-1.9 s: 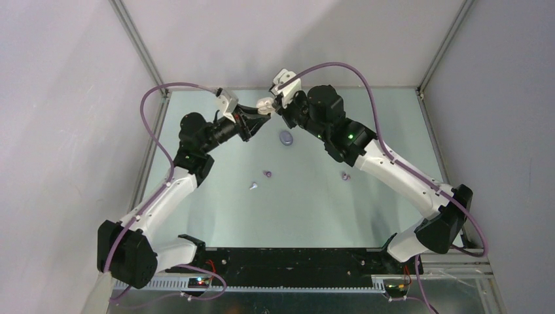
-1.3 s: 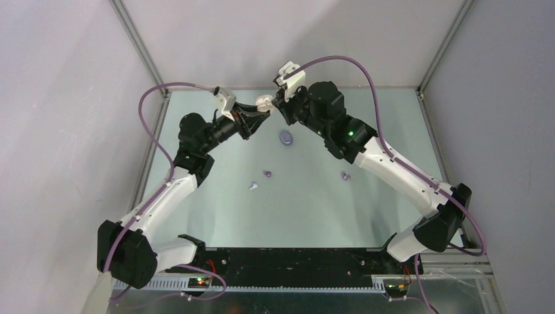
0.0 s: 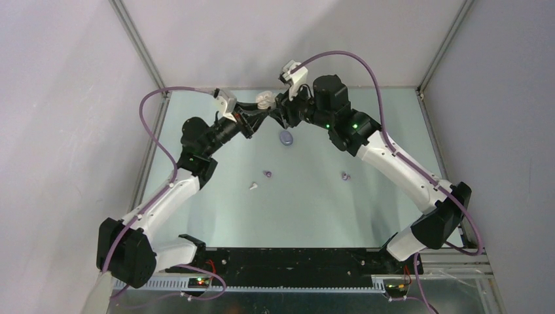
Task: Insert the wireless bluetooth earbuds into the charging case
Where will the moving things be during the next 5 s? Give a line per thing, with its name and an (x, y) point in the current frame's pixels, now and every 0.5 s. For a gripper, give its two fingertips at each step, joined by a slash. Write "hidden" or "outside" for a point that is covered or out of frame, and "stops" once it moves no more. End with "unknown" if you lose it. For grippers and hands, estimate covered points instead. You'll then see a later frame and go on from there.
white charging case: (265, 101) (267, 105) (272, 114) (272, 115) (273, 117) (273, 118) (273, 120) (273, 121) (273, 121) (272, 118) (271, 116)
robot's left gripper: (266, 105)/(270, 109) (267, 108)/(270, 112) (271, 117)/(274, 122) (272, 119)/(274, 124) (272, 120)/(274, 125) (273, 121)/(275, 126) (273, 124)/(275, 129) (273, 124)/(275, 129) (273, 125)/(275, 130) (272, 121)/(274, 127) (272, 119)/(274, 124)
robot's right gripper: (269, 112)/(276, 104) (286, 120)/(294, 107) (288, 114)/(293, 101) (283, 113)/(288, 102) (282, 115)/(285, 104) (284, 127)/(283, 118) (283, 128)/(282, 119) (286, 127)/(284, 119) (285, 124)/(284, 120) (282, 120)/(282, 116) (280, 118)/(281, 114)

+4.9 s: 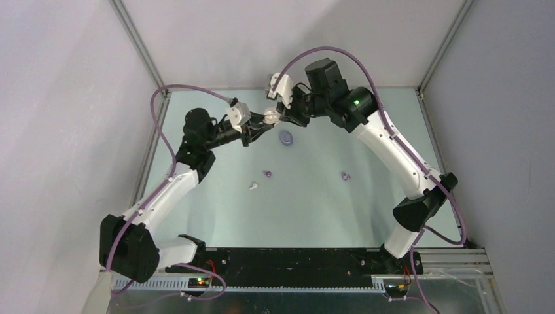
white charging case: (271, 116) (271, 115) (270, 116) (273, 116) (275, 118) (272, 115) (238, 101) (209, 100) (205, 107) stops
robot's left gripper: (272, 119)/(274, 124) (272, 118)/(275, 123) (270, 119)/(273, 124) (271, 119)/(273, 124) (274, 121)/(275, 126) (272, 119)/(274, 124) (233, 97)/(237, 99) (212, 107)/(216, 108) (206, 113)/(211, 113) stops
robot's right gripper: (280, 118)/(281, 115) (278, 117)/(279, 114) (277, 116)/(278, 114) (296, 118)/(302, 107) (282, 111)/(284, 102) (282, 107)/(285, 99) (277, 140)/(279, 138) (260, 174)/(265, 173) (253, 188)/(259, 187) (253, 185)/(257, 185) (252, 183)/(255, 183)

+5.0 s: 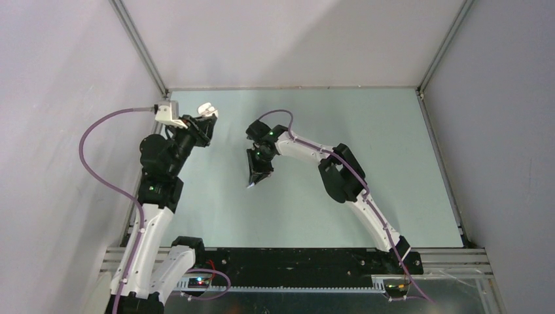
white charging case: (208, 110) (234, 101) (267, 114) (269, 128) (269, 134) stops
white earbud: (251, 185) (276, 128) (274, 117) (271, 129) (269, 134) (269, 137) (268, 139) (267, 141) (265, 142) hidden hidden
robot's left gripper: (209, 116)/(214, 116) (235, 105)/(238, 107) (267, 118)/(268, 123) (271, 131)/(271, 137) (270, 137)/(270, 142) stops
robot's right gripper: (252, 182)/(254, 182) (277, 124)/(278, 122) (277, 117)/(277, 113) (272, 129)/(271, 126) (271, 132)/(270, 130) (270, 136)/(269, 134) (268, 138)/(266, 137) (268, 141)/(267, 139) (266, 142)/(265, 140) (268, 142)/(263, 136) (270, 139)/(264, 132)

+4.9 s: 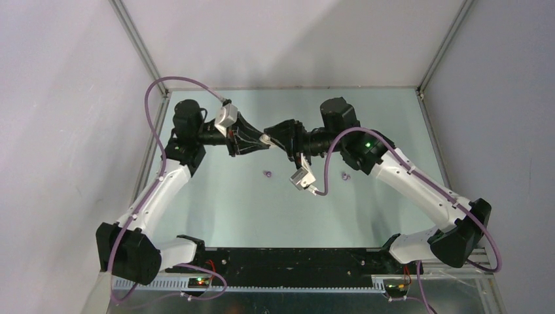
white charging case: (267, 139) (266, 128) (262, 104) (261, 102) (260, 101) (259, 101) (259, 101) (260, 102) (263, 106) (264, 103) (254, 117)
robot's left gripper: (269, 140)/(269, 145) (268, 130)/(268, 135) (264, 106)/(265, 112) (264, 101)/(266, 106) (264, 102)/(266, 107) (263, 103)/(265, 108) (262, 103)/(264, 108) (262, 104)/(264, 109) (264, 109)/(265, 114) (265, 106)/(267, 111) (256, 115)/(258, 117)
robot's right gripper: (270, 139)/(264, 132) (272, 134)/(266, 120) (267, 102)/(278, 71) (244, 86)/(261, 66) (253, 94)/(270, 75) (254, 95)/(270, 76) (257, 96)/(272, 77) (261, 97)/(276, 77) (266, 113)/(271, 89) (262, 116)/(266, 95) (290, 111)/(301, 96)

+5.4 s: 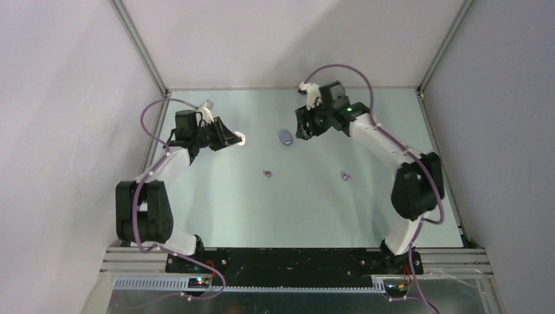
white charging case: (238, 139) (234, 157) (230, 172) stops
robot's left gripper: (238, 141)/(240, 139) (232, 170)/(235, 167) (215, 179)/(230, 169) (207, 174)/(222, 164) (217, 166)/(230, 157) (225, 161)/(236, 155) (227, 156)/(236, 149) (227, 153)/(236, 145) (227, 151)/(235, 144) (222, 152)/(232, 143) (222, 152)/(232, 143)
robot's right gripper: (297, 136)/(307, 130) (297, 129)/(306, 122) (299, 139)/(304, 129) (280, 144)/(283, 133) (280, 137)/(282, 121) (270, 139)/(271, 123) (268, 129)/(271, 113) (280, 136)/(282, 121) (291, 127)/(297, 114) (285, 147)/(293, 137) (285, 154)/(292, 142)

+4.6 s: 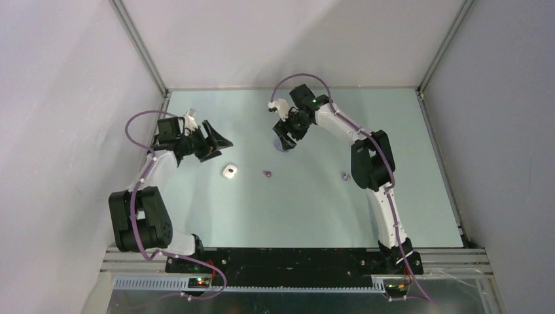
purple charging case: (281, 144) (281, 146) (280, 147) (282, 144) (273, 121) hidden hidden hidden (270, 119) (268, 125) (267, 127)
robot's left gripper: (222, 152)/(232, 144) (222, 152)/(232, 143) (224, 152)/(234, 144) (230, 148)/(239, 141) (254, 132)/(262, 132) (261, 123)/(269, 123) (266, 119)/(269, 119) (268, 115)/(270, 115) (269, 118)/(271, 120) (267, 124)/(268, 129) (266, 126)/(268, 132)
robot's right gripper: (285, 149)/(293, 138) (283, 155)/(291, 143) (283, 154)/(289, 142) (284, 151)/(287, 142) (275, 119)/(278, 107) (271, 124)/(273, 112) (270, 122)/(272, 110) (269, 121)/(272, 109) (278, 103)/(283, 88) (278, 128)/(278, 119) (271, 132)/(271, 121)

